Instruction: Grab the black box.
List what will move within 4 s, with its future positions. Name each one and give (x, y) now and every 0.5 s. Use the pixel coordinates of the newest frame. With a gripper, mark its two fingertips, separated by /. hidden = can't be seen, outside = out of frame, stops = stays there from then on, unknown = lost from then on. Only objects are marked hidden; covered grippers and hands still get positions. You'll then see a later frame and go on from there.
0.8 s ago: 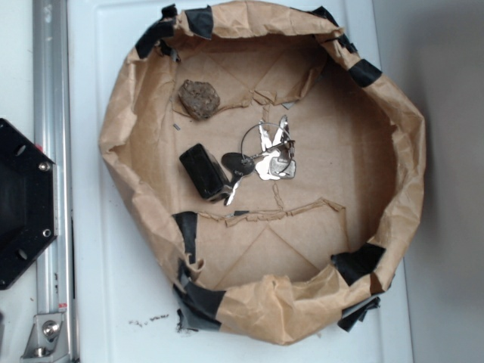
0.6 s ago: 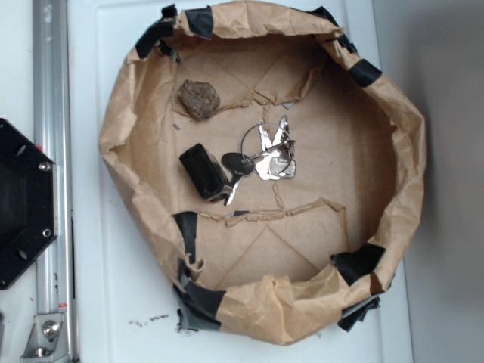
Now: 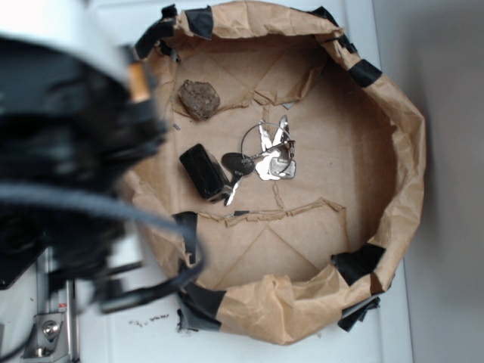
black robot gripper: (87, 204)/(102, 140) (190, 182)/(212, 124) (196, 165)/(233, 123) (199, 150)/(248, 121) (193, 147)/(246, 123) (193, 150)/(246, 126) (196, 164)/(246, 141) (192, 172)/(241, 150) (183, 174)/(232, 154)

